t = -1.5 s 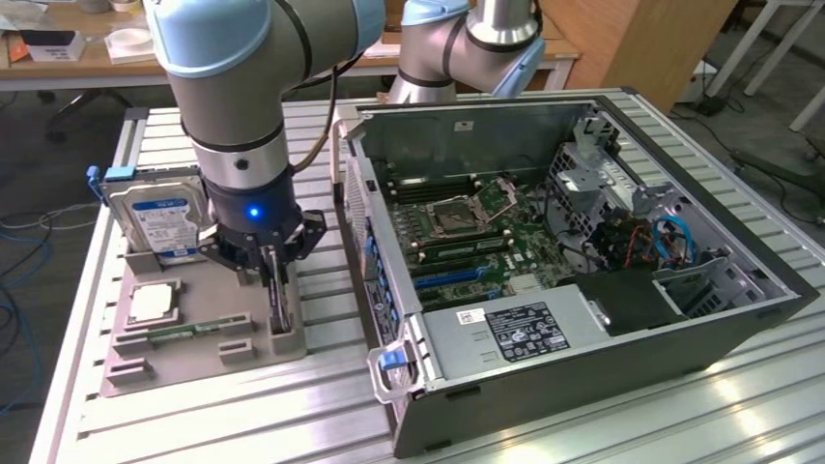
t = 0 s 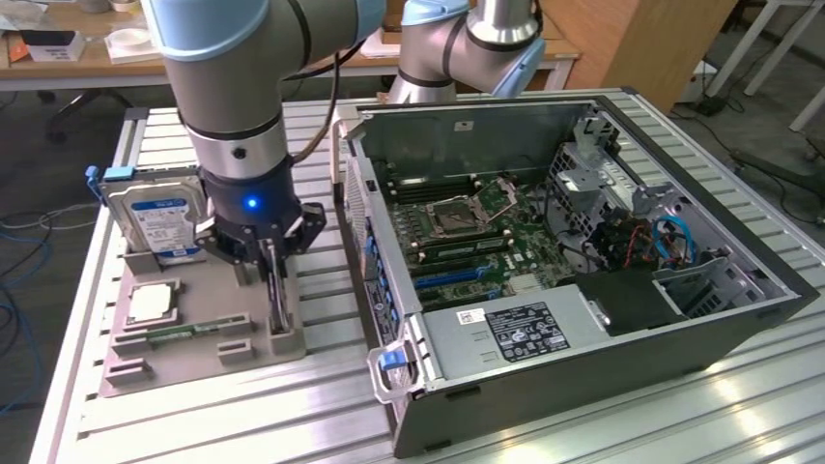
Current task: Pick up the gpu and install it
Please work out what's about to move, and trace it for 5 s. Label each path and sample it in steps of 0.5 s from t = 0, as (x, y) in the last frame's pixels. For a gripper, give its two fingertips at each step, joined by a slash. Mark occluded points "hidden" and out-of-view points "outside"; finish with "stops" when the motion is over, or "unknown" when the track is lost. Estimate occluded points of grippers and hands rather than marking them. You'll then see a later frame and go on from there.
graphics card: (276, 284) (275, 278) (273, 273) (272, 267) (271, 262) (270, 260) (269, 259) (269, 258) (269, 256) (269, 254) (268, 250)
gripper: (282, 276)/(268, 279) (282, 272)/(267, 275) (281, 268)/(266, 270) (280, 263)/(265, 265) (279, 257)/(264, 260) (278, 254)/(263, 257) (278, 254)/(263, 256) (278, 253)/(263, 256) (278, 252)/(263, 254) stops

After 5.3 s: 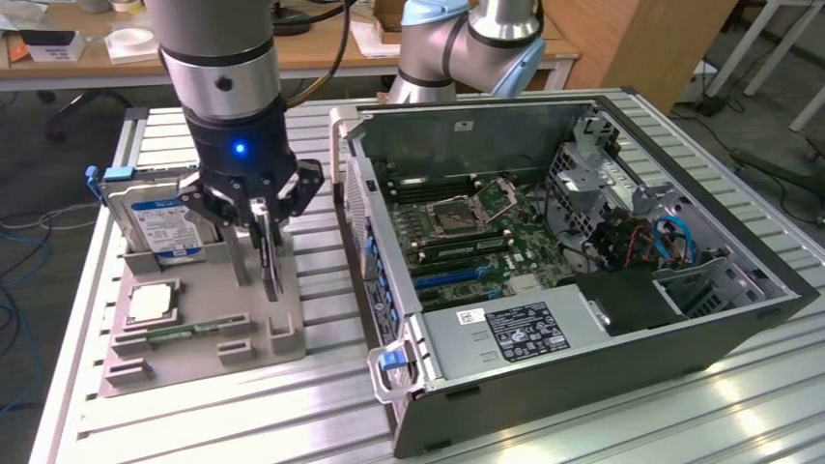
graphics card: (268, 247) (267, 243) (266, 239) (266, 235) (265, 230) (264, 226) (263, 222) (263, 217) (262, 212) (262, 207) (261, 202)
gripper: (276, 244)/(261, 247) (276, 241)/(260, 243) (275, 237)/(259, 239) (274, 233)/(258, 235) (274, 229)/(257, 231) (273, 224)/(256, 227) (272, 220)/(255, 223) (271, 216)/(255, 219) (270, 212)/(254, 214) (270, 207)/(253, 209) (269, 204)/(252, 206)

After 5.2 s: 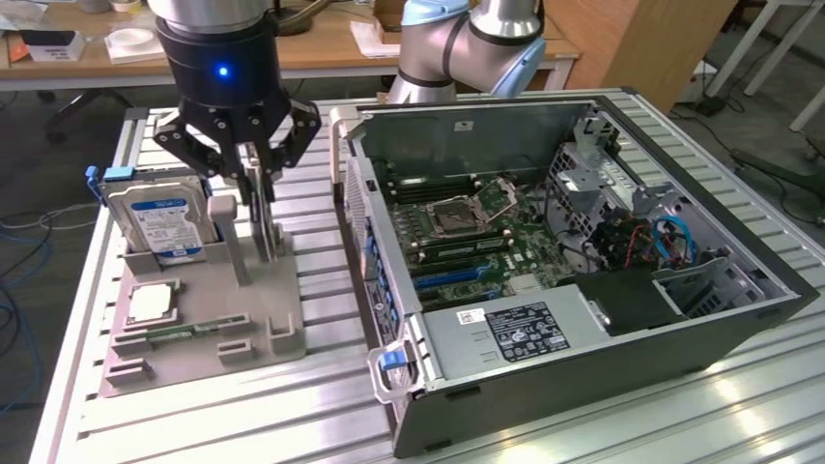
graphics card: (260, 200) (259, 196) (259, 192) (258, 187) (257, 183) (256, 181) (257, 180) (260, 180) (266, 180) stops
gripper: (269, 202)/(251, 205) (268, 199)/(251, 202) (267, 196)/(250, 198) (267, 192)/(249, 194) (266, 188)/(248, 191) (266, 186)/(248, 188) (266, 186)/(248, 188) (267, 186)/(249, 188) (274, 185)/(256, 187) (280, 184)/(262, 187) (280, 187)/(262, 189)

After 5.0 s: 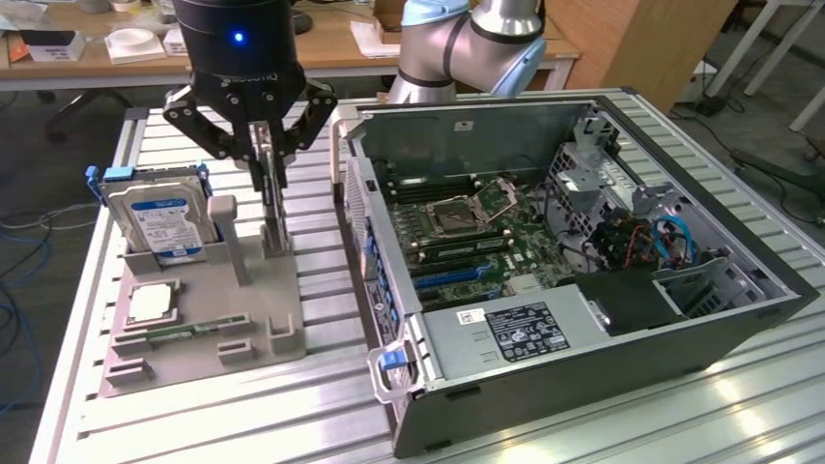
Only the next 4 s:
graphics card: (271, 182) (271, 183) (270, 183) (270, 180) (269, 176) (267, 171) (265, 165) stops
gripper: (280, 187)/(262, 189) (281, 193)/(263, 195) (281, 193)/(263, 196) (280, 190)/(262, 193) (280, 187)/(262, 189) (279, 181)/(261, 184) (278, 175)/(259, 177) (277, 169)/(258, 171) (277, 168)/(258, 170)

